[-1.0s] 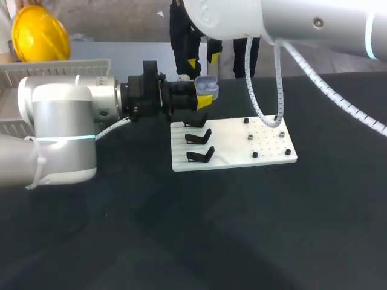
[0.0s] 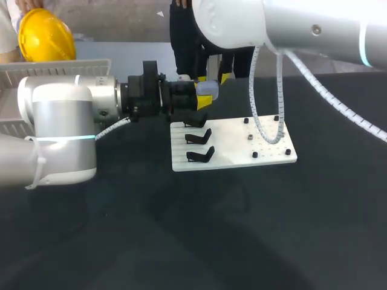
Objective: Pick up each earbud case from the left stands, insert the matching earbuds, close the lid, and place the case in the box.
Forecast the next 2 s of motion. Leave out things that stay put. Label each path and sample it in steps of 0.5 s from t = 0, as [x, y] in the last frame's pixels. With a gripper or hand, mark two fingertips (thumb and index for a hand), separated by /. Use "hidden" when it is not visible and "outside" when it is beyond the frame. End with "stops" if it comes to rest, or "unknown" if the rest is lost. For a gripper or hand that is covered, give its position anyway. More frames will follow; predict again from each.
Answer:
lavender earbud case: [207, 91] [156, 73] [105, 55] [72, 66] [71, 97]
yellow hard hat: [47, 39] [41, 39] [35, 39] [28, 40] [34, 40]
standing person's left hand: [190, 2]/[184, 8] outside outside outside [173, 28]/[171, 40]
robot's left gripper: [210, 91]/[211, 98] [201, 81]/[202, 87] [119, 45]/[122, 52] [57, 69]/[61, 75] [65, 92]/[70, 99]
robot's right gripper: [206, 83]/[220, 81] [219, 63]/[244, 63] [239, 78]/[279, 83] [233, 95]/[273, 100] [226, 101]/[266, 105]

